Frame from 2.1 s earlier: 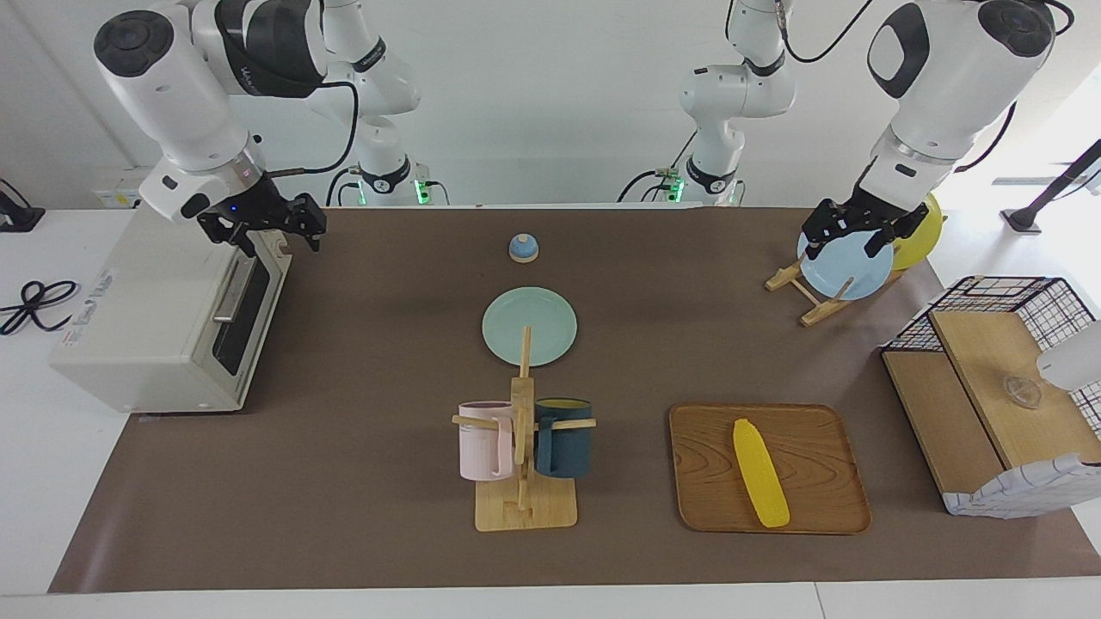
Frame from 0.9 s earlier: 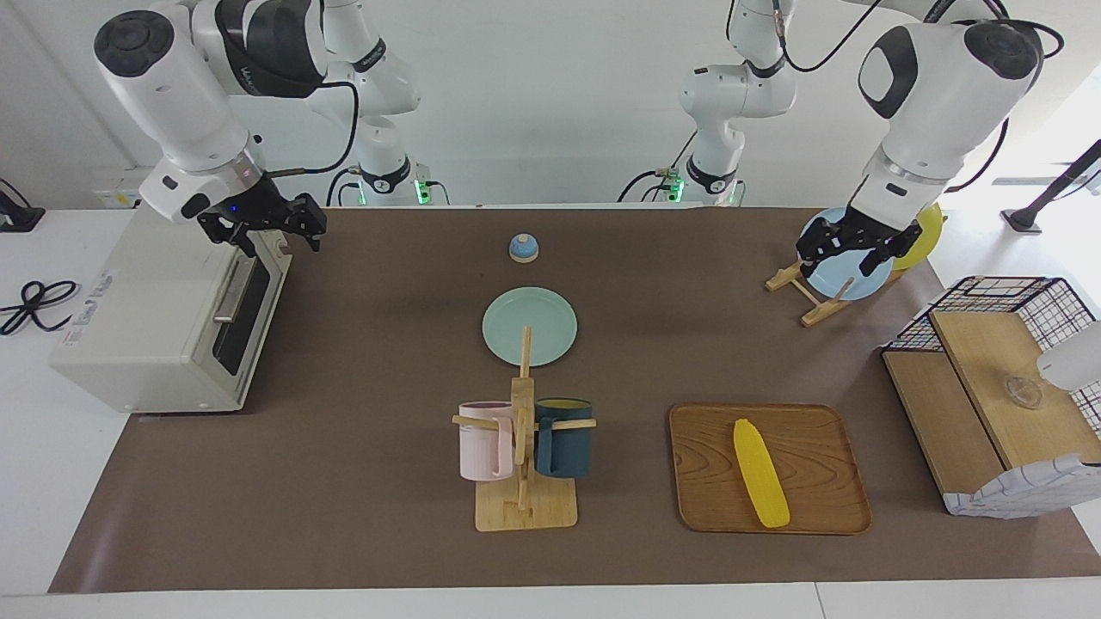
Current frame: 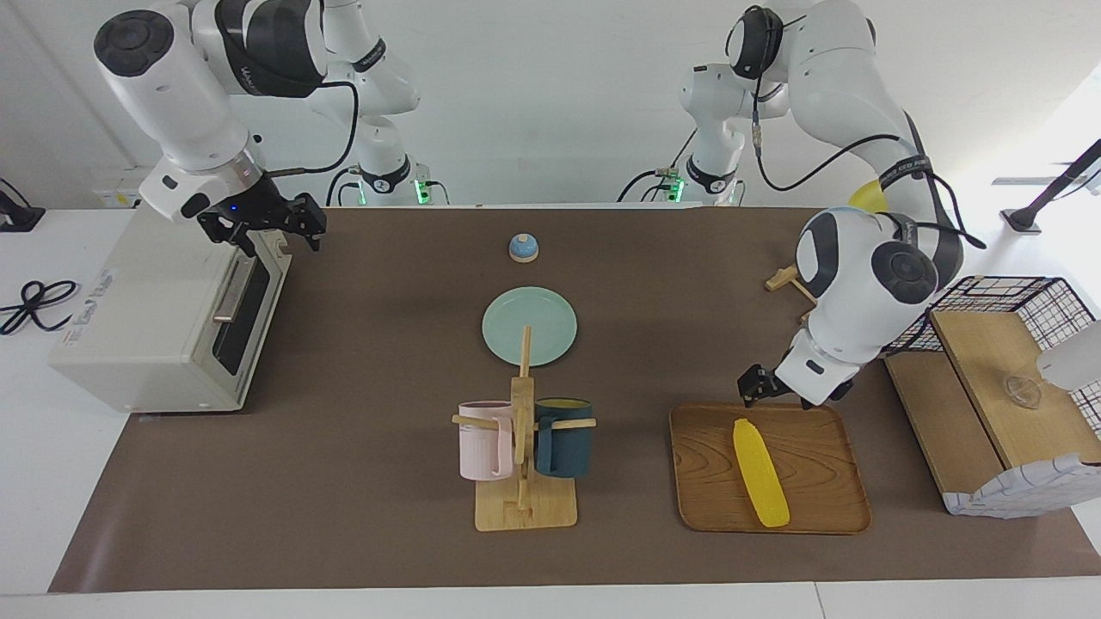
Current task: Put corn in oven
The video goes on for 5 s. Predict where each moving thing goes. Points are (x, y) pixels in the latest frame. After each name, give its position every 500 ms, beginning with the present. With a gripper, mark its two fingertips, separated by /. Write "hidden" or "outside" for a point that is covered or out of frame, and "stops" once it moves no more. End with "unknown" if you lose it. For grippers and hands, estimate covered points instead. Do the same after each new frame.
yellow corn cob: (760, 471) (760, 471) (760, 471) (760, 471) (753, 450) (744, 426) (659, 348) (568, 305) (536, 302) (531, 312) (524, 311)
toaster oven door with glass window: (249, 315) (249, 315) (249, 315) (249, 315) (249, 315) (249, 315) (249, 315) (255, 316) (270, 322) (286, 329) (298, 338)
robot's left gripper: (753, 402)/(806, 403) (743, 441)/(796, 443) (745, 460)/(799, 462) (742, 482)/(794, 484) (747, 486)/(780, 488) (736, 449)/(768, 451) (641, 351)/(672, 352) (546, 311)/(574, 313) (520, 318)/(545, 320) (514, 321)/(540, 323) (509, 319)/(552, 322)
robot's right gripper: (252, 252)/(313, 247) (254, 252)/(314, 247) (248, 268)/(271, 266) (239, 287)/(241, 287) (235, 283)/(237, 283) (237, 285)/(240, 285) (243, 286)/(245, 286) (285, 300)/(287, 300) (309, 312)/(311, 312) (332, 333)/(333, 333) (354, 340)/(355, 340)

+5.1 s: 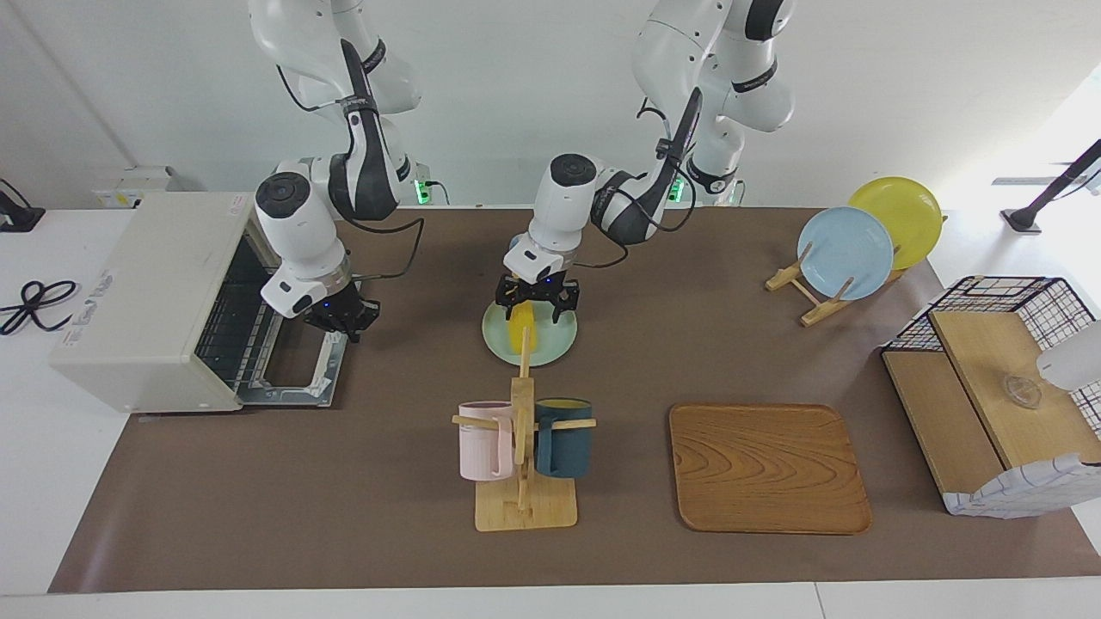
yellow corn cob: (523, 311) (525, 311) (521, 311) (521, 311) (521, 311) (521, 311) (521, 311) (516, 311) (490, 314) (453, 319) (385, 308)
pale green plate: (528, 325) (528, 325) (528, 325) (528, 325) (528, 325) (528, 325) (528, 325) (525, 325) (501, 324) (465, 323) (394, 309)
robot's left gripper: (510, 320)/(553, 323) (549, 307)/(597, 308) (623, 307)/(674, 307) (706, 300)/(760, 301) (756, 291)/(812, 293) (815, 271)/(874, 272) (840, 258)/(899, 258) (838, 240)/(897, 240) stops
robot's right gripper: (354, 340)/(355, 340) (336, 344)/(366, 342) (385, 330)/(434, 324) (458, 305)/(507, 300) (557, 306)/(604, 305) (561, 330)/(603, 329) (553, 326)/(587, 325) (561, 325)/(570, 325) (551, 319)/(552, 319) (518, 317)/(519, 317) (436, 306)/(437, 306)

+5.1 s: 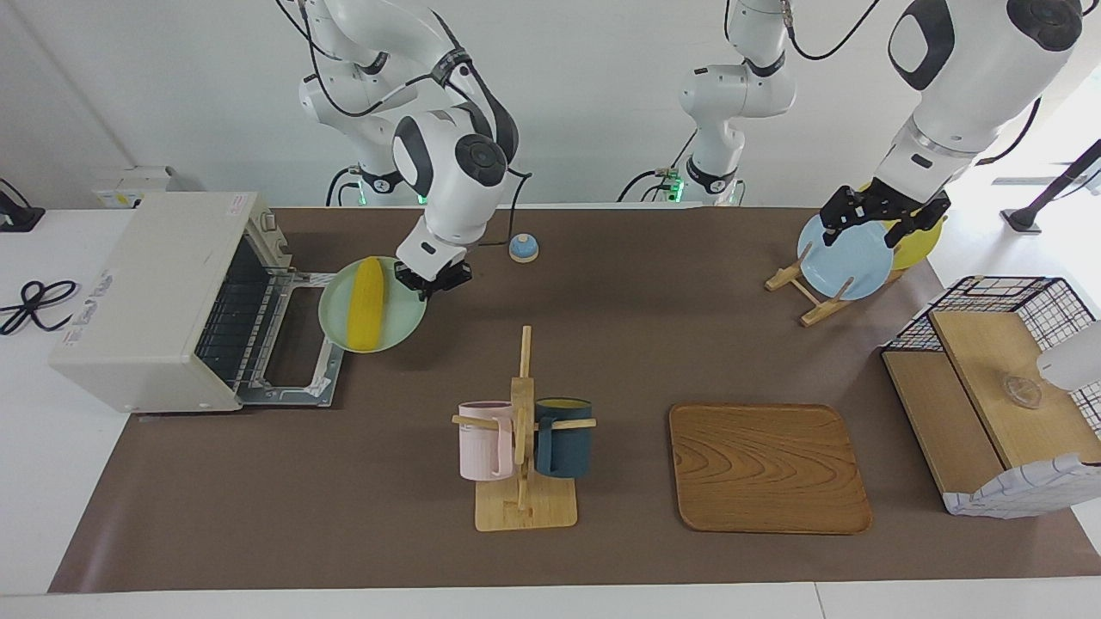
yellow corn cob: (365, 304) (301, 311) (266, 314) (233, 315) (227, 315) (236, 315) stops
pale green plate: (373, 304) (306, 311) (273, 315) (243, 315) stops
robot's right gripper: (423, 299)/(424, 299) (357, 302)/(359, 302) (318, 304)/(320, 304) (289, 303)/(290, 303) (283, 306)/(286, 306) (276, 307)/(295, 305) (283, 304)/(301, 302) (350, 286)/(351, 286) (373, 301)/(374, 301) (366, 305)/(366, 305) (361, 305)/(361, 305)

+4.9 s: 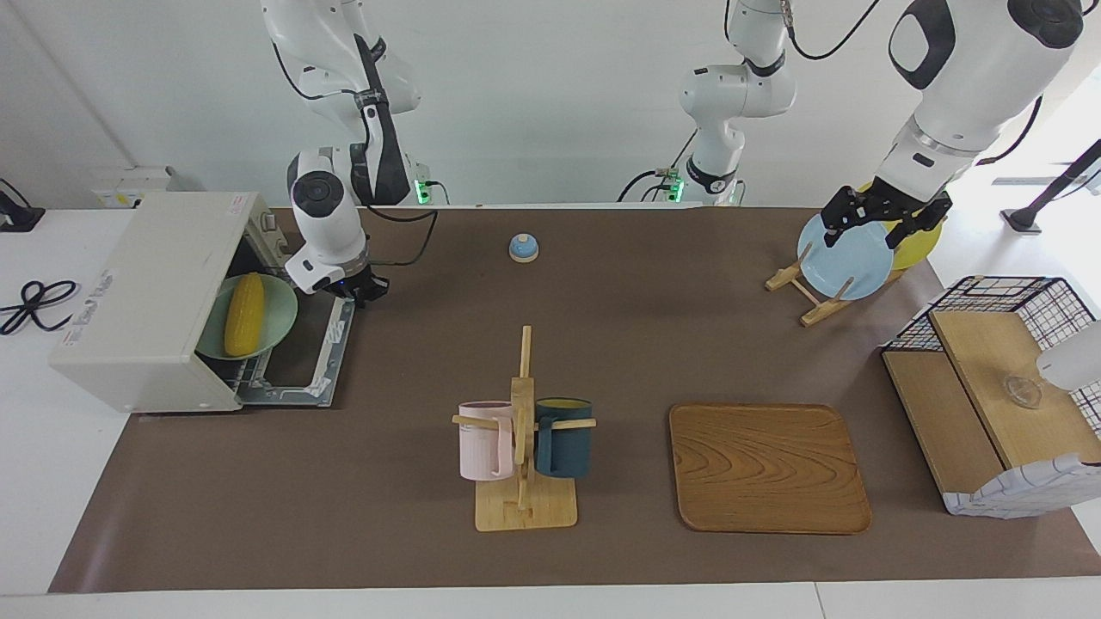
yellow corn cob: (244, 315) (239, 313) (227, 315) (215, 316) hidden hidden hidden hidden hidden hidden hidden
pale green plate: (246, 316) (242, 315) (227, 316) (212, 318) hidden hidden hidden hidden hidden hidden hidden
toaster oven door with glass window: (301, 339) (298, 335) (275, 325) (253, 315) stops
robot's right gripper: (361, 305)/(361, 306) (354, 298)/(354, 298) (314, 281)/(315, 281) (267, 269)/(268, 269) (251, 266)/(252, 266) (240, 258)/(249, 258) (250, 257)/(301, 248) (256, 243)/(316, 233) (262, 250)/(321, 242) stops

